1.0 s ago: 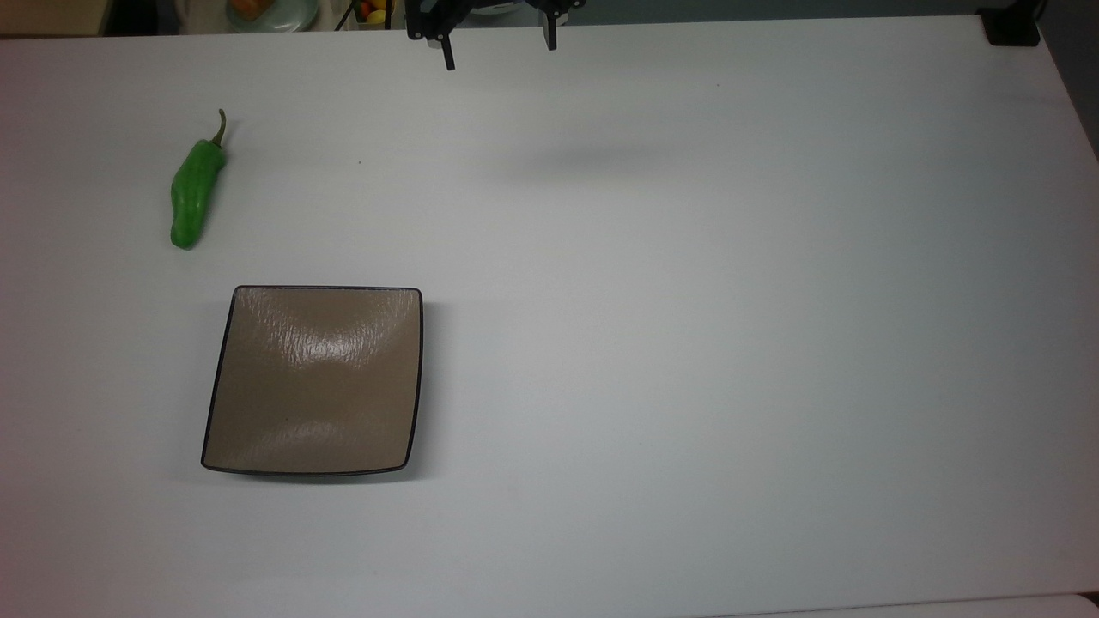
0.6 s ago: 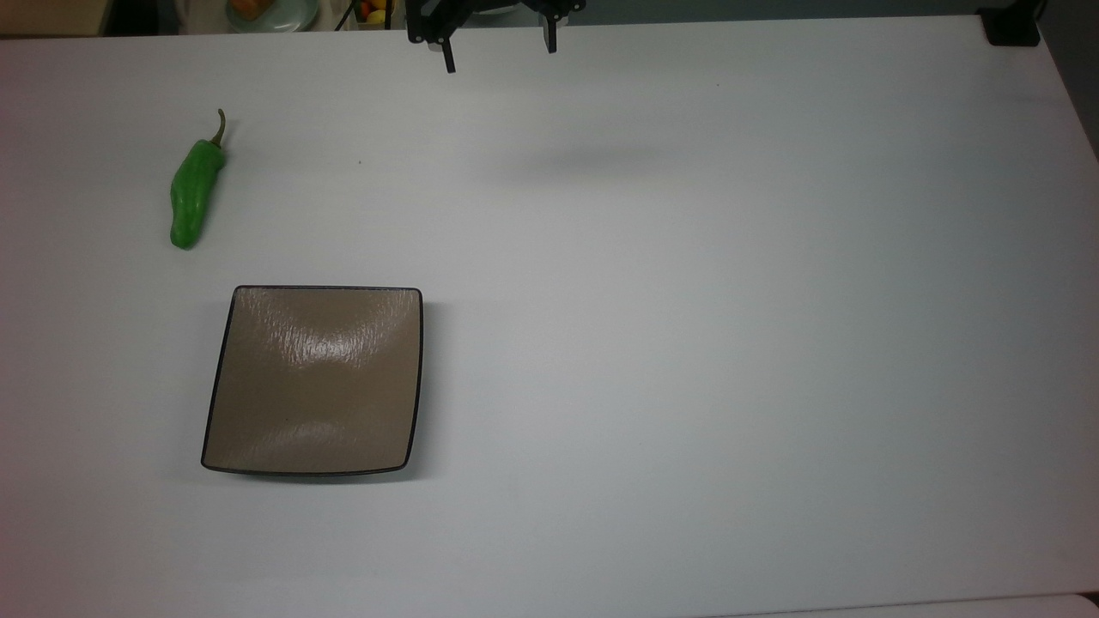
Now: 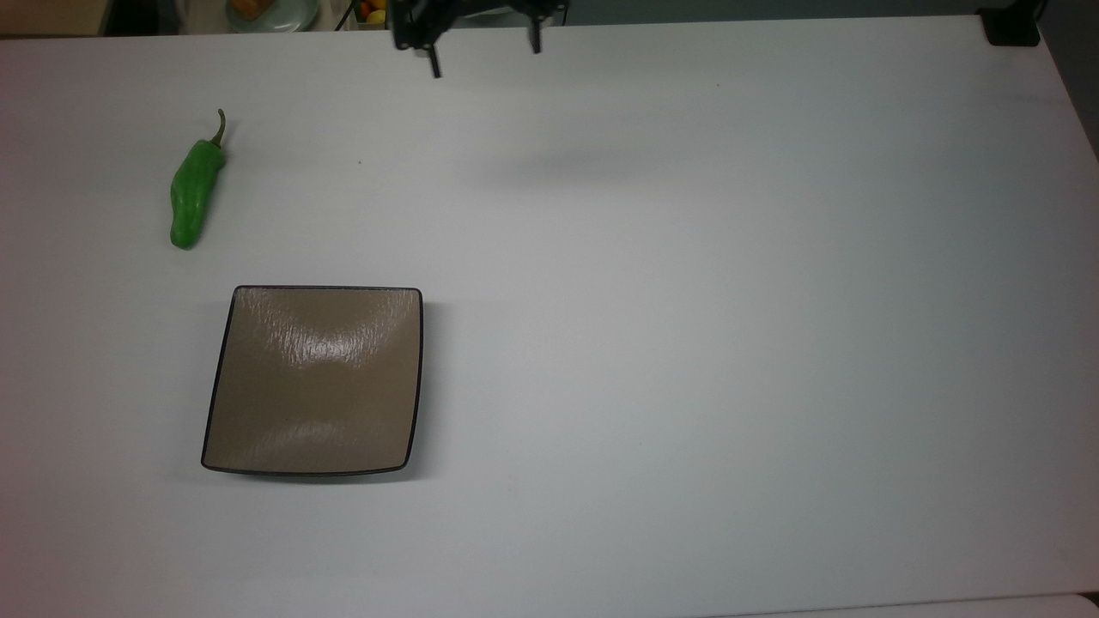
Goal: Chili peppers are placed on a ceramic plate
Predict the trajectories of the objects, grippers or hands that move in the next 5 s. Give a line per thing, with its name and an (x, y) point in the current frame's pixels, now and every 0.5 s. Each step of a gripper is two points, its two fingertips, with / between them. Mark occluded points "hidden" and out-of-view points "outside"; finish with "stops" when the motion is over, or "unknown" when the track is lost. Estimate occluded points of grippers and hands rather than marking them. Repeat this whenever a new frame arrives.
green chili pepper: (196, 187) (196, 187) (196, 187) (196, 187) (196, 187) (196, 187) (196, 187) (201, 187) (202, 184) (199, 153) (201, 131)
gripper: (436, 69)/(527, 48) (247, 62)/(340, 41) (137, 88)/(222, 82) (123, 128)/(200, 128) (151, 171)/(222, 171) (163, 187)/(232, 189) (173, 190)/(231, 192) (185, 193)/(224, 194) (190, 193)/(221, 194) (188, 169)/(221, 169) (175, 129)/(212, 126)

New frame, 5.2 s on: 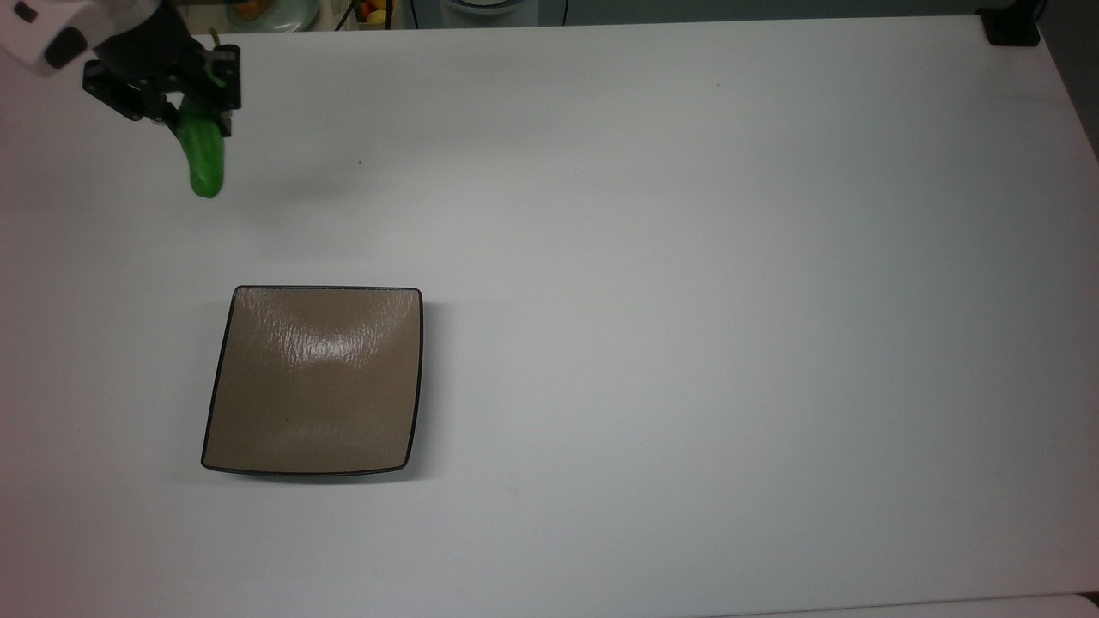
green chili pepper: (203, 125) (230, 178) (237, 254) (259, 336) (285, 390) (297, 405) (300, 408) (303, 412) stops
gripper: (186, 134)/(225, 130) (217, 188)/(257, 183) (218, 265)/(258, 262) (244, 345)/(284, 345) (271, 399)/(308, 402) (283, 408)/(320, 411) (286, 409)/(322, 412) (277, 406)/(332, 411) (273, 402)/(355, 408) (261, 275)/(352, 276) (306, 33)/(404, 31)

